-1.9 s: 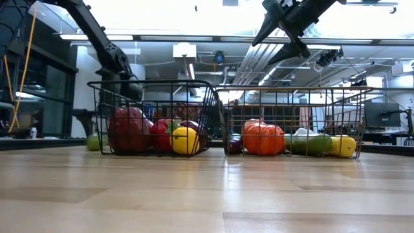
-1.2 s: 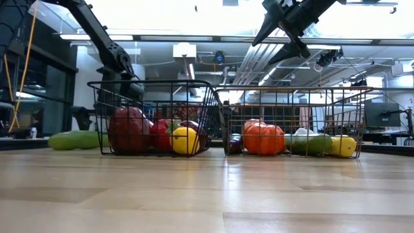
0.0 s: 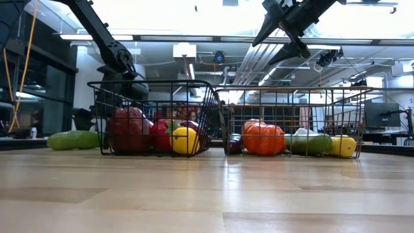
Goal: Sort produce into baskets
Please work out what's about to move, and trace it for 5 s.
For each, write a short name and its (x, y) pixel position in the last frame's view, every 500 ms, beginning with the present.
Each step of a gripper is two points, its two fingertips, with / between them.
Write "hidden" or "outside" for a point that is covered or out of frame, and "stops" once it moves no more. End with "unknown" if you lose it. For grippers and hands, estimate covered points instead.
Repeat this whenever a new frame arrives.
light green cucumber: (80, 140) (103, 133) (130, 91) (201, 52) (242, 49) (246, 84) (245, 103) (245, 121) (241, 121) (237, 121) (234, 120)
robot's left gripper: (80, 147)/(104, 152) (108, 138)/(116, 138) (130, 94)/(137, 93) (202, 59)/(208, 53) (251, 35)/(257, 26) (245, 41)/(255, 27) (215, 42)/(225, 29) (181, 51)/(191, 41) (162, 59)/(173, 47) (158, 59)/(169, 49) (157, 52)/(167, 39)
robot's right gripper: (253, 47)/(268, 64) (253, 47)/(268, 64) (253, 47)/(268, 64) (264, 35)/(277, 52) (275, 18)/(288, 38) (274, 20)/(287, 40) (310, 70)/(335, 76) (347, 99)/(350, 98) (357, 111)/(357, 111) (330, 112)/(330, 112) (320, 101)/(320, 101)

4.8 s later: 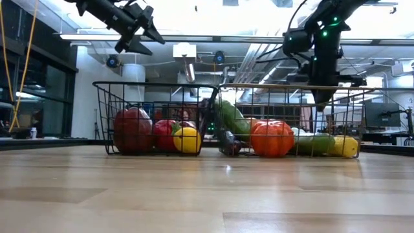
robot's left gripper: (152, 54)/(164, 44) (176, 38)/(179, 14) (152, 30)/(151, 22) (130, 19)/(130, 19) (127, 29)/(127, 29) (129, 45)/(129, 45) (128, 54)/(128, 54) (128, 54)/(128, 54) (125, 43)/(125, 43) stops
robot's right gripper: (319, 112)/(319, 112) (314, 72)/(314, 72) (300, 59)/(300, 59) (286, 26)/(286, 26) (310, 7)/(310, 7) outside outside outside outside (342, 7)/(342, 7) (335, 56)/(335, 56)

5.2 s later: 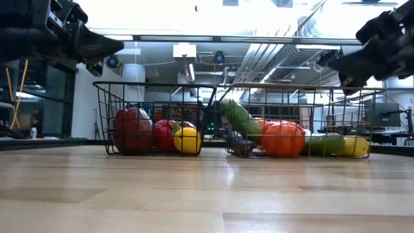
robot's left gripper: (124, 44)/(124, 44) (119, 73)/(119, 73) (114, 77)/(114, 77) (107, 42)/(107, 42) (101, 22)/(101, 22) (101, 23)/(101, 23) (103, 44)/(103, 44) (104, 56)/(104, 56) stops
robot's right gripper: (330, 65)/(330, 65) (329, 75)/(329, 75) (329, 73)/(329, 73) (332, 53)/(332, 53) stops

